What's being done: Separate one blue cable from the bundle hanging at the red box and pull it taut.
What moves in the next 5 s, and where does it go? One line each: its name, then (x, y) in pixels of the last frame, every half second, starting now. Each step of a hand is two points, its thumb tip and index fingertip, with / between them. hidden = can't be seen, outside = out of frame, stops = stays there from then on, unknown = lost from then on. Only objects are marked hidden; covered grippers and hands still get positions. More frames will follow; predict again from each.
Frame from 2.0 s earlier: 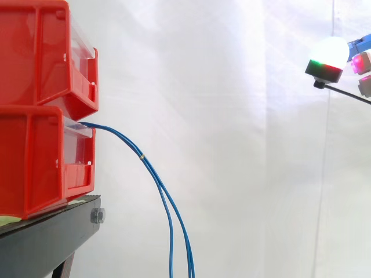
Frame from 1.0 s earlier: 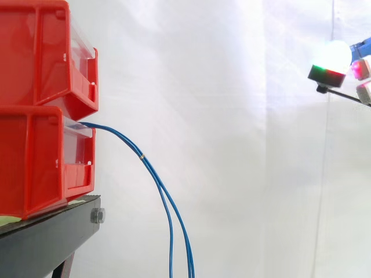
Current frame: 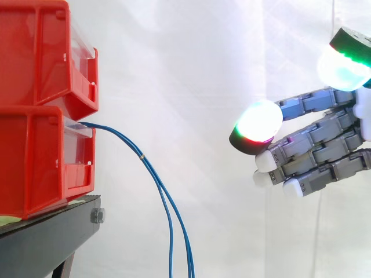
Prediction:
blue cable: (161, 182) (161, 182) (161, 182) (161, 182) (161, 182) (161, 182) (161, 182) (161, 182) (162, 181) (166, 180) (170, 179)
blue cable: (159, 183) (159, 183) (159, 183) (159, 183) (159, 183) (159, 183) (159, 183) (159, 183) (161, 183) (166, 181) (169, 181)
five-fingered robot hand: (333, 73)/(252, 120) (294, 125)/(219, 169) (273, 140)/(209, 180) (227, 168)/(161, 211) (188, 213)/(121, 262) (179, 174)/(111, 229) (175, 160)/(109, 209) (175, 163)/(112, 199) (180, 153)/(120, 186) (183, 142)/(127, 173) (182, 136)/(130, 172)

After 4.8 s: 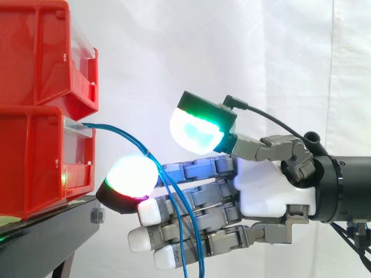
blue cable: (170, 180) (169, 179) (169, 179) (181, 173) (207, 160) (213, 154) (216, 153) (214, 152) (216, 153) (218, 151) (220, 148)
blue cable: (169, 181) (168, 180) (168, 180) (180, 174) (205, 161) (211, 154) (212, 154) (211, 153) (212, 154) (210, 155) (212, 149)
blue cable: (162, 177) (162, 177) (162, 176) (174, 170) (199, 158) (206, 153) (209, 152) (207, 151) (208, 152) (203, 148) (205, 142)
small yellow band: (147, 153) (145, 152) (144, 150) (151, 143) (170, 131) (177, 127) (179, 128) (181, 128) (182, 129) (185, 130) (185, 124)
five-fingered robot hand: (183, 137)/(130, 173) (181, 136)/(130, 171) (178, 134)/(130, 170) (183, 135)/(141, 163) (194, 135)/(163, 149) (187, 122)/(171, 144) (189, 122)/(174, 143) (185, 115)/(176, 144) (188, 124)/(175, 143) (196, 128)/(176, 142) (196, 122)/(182, 139)

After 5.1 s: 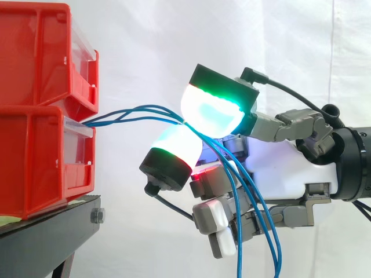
blue cable: (221, 147) (222, 147) (226, 147) (227, 146) (224, 141) (221, 145) (221, 149) (225, 151) (226, 152) (224, 153) (221, 155)
blue cable: (213, 147) (216, 147) (221, 149) (220, 148) (219, 140) (218, 144) (218, 149) (221, 152) (220, 156) (217, 158) (214, 159)
blue cable: (206, 141) (210, 141) (212, 142) (212, 141) (214, 137) (212, 141) (211, 145) (212, 148) (214, 151) (211, 153) (208, 155)
small yellow band: (184, 122) (187, 121) (190, 124) (191, 125) (191, 117) (190, 121) (189, 126) (191, 131) (196, 136) (195, 138) (191, 139)
five-fingered robot hand: (196, 120)/(183, 138) (194, 115)/(184, 138) (193, 116)/(185, 139) (196, 117)/(186, 138) (196, 109)/(186, 132) (195, 112)/(183, 136) (190, 116)/(182, 140) (190, 121)/(182, 142) (199, 126)/(187, 144) (199, 129)/(185, 146) (198, 131)/(182, 147)

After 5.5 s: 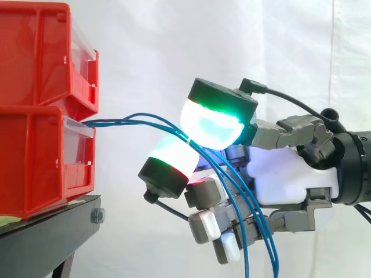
blue cable: (219, 156) (217, 156) (215, 157) (213, 157) (219, 150) (228, 147) (232, 145) (233, 149) (225, 150) (219, 152) (215, 154)
blue cable: (211, 160) (209, 161) (206, 162) (203, 162) (208, 155) (217, 154) (220, 152) (220, 158) (209, 158) (202, 159) (198, 161)
blue cable: (204, 156) (203, 157) (201, 157) (198, 158) (202, 153) (207, 151) (211, 148) (208, 154) (158, 180) (138, 192) (143, 192)
small yellow band: (188, 141) (188, 142) (188, 144) (188, 146) (193, 141) (198, 138) (200, 135) (201, 143) (164, 185) (149, 203) (154, 199)
five-fingered robot hand: (196, 133)/(179, 149) (197, 135)/(178, 149) (197, 137)/(177, 150) (201, 144)/(177, 150) (201, 134)/(183, 144) (199, 122)/(187, 140) (203, 121)/(190, 136) (206, 130)/(190, 142) (203, 108)/(185, 143) (195, 114)/(184, 145) (199, 134)/(184, 147)

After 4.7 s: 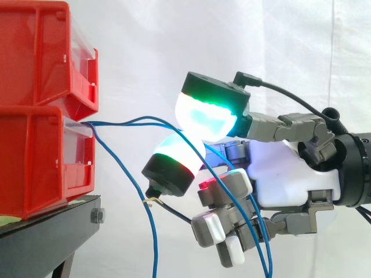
blue cable: (218, 153) (213, 155) (211, 154) (213, 155) (208, 158) (204, 161) (205, 160) (205, 160) (209, 157) (215, 160) (207, 161)
blue cable: (202, 159) (195, 162) (190, 165) (189, 170) (185, 171) (183, 172) (182, 174) (181, 174) (182, 173) (200, 169) (190, 171)
five-fingered robot hand: (191, 126)/(185, 147) (205, 140)/(183, 148) (192, 124)/(186, 151) (192, 133)/(190, 153) (191, 139)/(189, 160) (188, 143)/(186, 164) (190, 143)/(187, 164) (192, 144)/(187, 164) (191, 140)/(188, 160) (194, 141)/(190, 160) (195, 147)/(189, 164)

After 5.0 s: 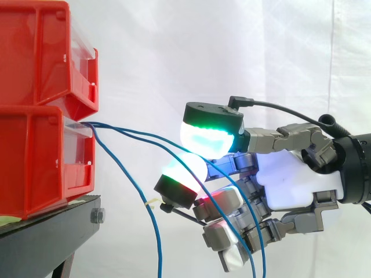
blue cable: (207, 161) (223, 163) (224, 166) (213, 167) (211, 166) (217, 159) (241, 147) (265, 136) (275, 133) (282, 134) (263, 116)
blue cable: (190, 171) (216, 164) (221, 166) (201, 171) (189, 175) (180, 178) (187, 176) (194, 175) (174, 175) (148, 175) (147, 175)
blue cable: (141, 193) (138, 193) (136, 195) (136, 195) (136, 195) (130, 195) (115, 195) (100, 196) (102, 196) (109, 196) (106, 195)
small yellow band: (153, 202) (151, 203) (148, 204) (148, 204) (148, 204) (142, 206) (128, 210) (114, 215) (116, 214) (123, 213) (119, 209)
five-fingered robot hand: (195, 147)/(189, 164) (196, 147)/(191, 166) (197, 149)/(192, 168) (198, 152)/(194, 171) (198, 151)/(193, 170) (210, 145)/(205, 164) (238, 137)/(235, 156) (266, 129)/(265, 147) (275, 125)/(273, 145) (280, 123)/(275, 145) (267, 107)/(267, 133)

